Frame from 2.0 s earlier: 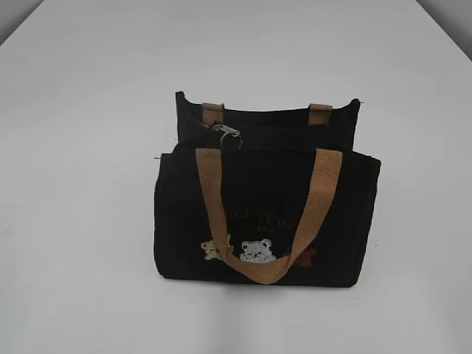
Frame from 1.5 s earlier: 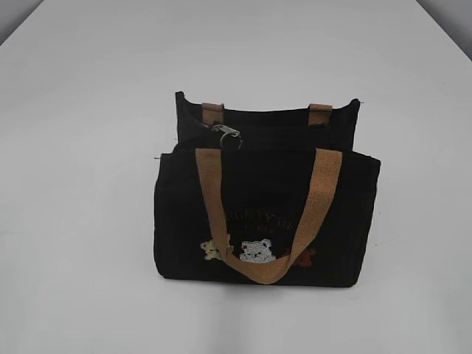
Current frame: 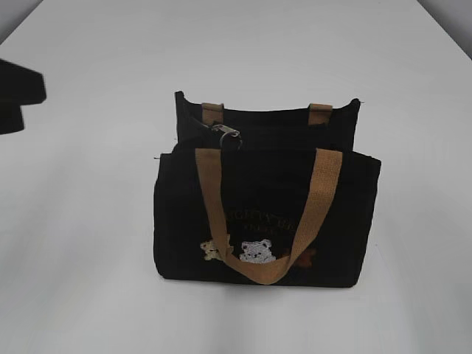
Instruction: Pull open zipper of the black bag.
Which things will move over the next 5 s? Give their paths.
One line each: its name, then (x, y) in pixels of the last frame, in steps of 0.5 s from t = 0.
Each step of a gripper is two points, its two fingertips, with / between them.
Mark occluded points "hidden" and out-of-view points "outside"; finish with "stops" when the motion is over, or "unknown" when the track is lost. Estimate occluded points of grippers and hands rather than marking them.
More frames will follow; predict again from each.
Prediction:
black tote bag with tan straps: (265, 196) (265, 196) (265, 195) (262, 195) (260, 195) (260, 195) (260, 195) (265, 197) (271, 198) (275, 199) (265, 198)
robot's left gripper: (20, 115)/(41, 90) (163, 95)/(187, 79) (188, 123)/(206, 114) (195, 112)/(197, 111) (200, 105)/(201, 105) (200, 105)/(201, 105) (200, 105)/(201, 105) (200, 106)/(201, 105) (208, 103)/(209, 102) (211, 106)/(212, 105) (193, 112)/(194, 112)
robot's right gripper: outside (438, 129)/outside (338, 129)/(370, 92) (244, 122)/(268, 86) (229, 128)/(244, 102) (219, 119)/(233, 97) (218, 141)/(230, 119) (231, 136)/(234, 131) (248, 127)/(250, 122) (276, 123)/(277, 120) (343, 133)/(344, 132)

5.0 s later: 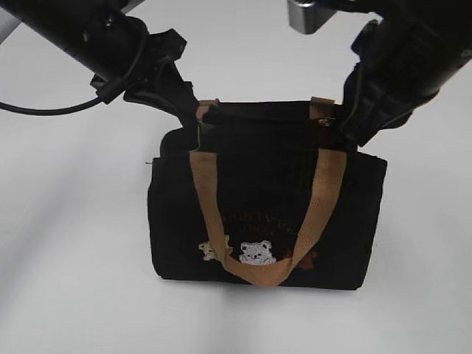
robot's left gripper: (193, 112)/(194, 112) (189, 113)/(190, 113) (142, 88)/(162, 85) outside outside stops
robot's right gripper: (343, 133)/(344, 132) (402, 125)/(403, 125) (404, 133)/(452, 113) outside outside stops

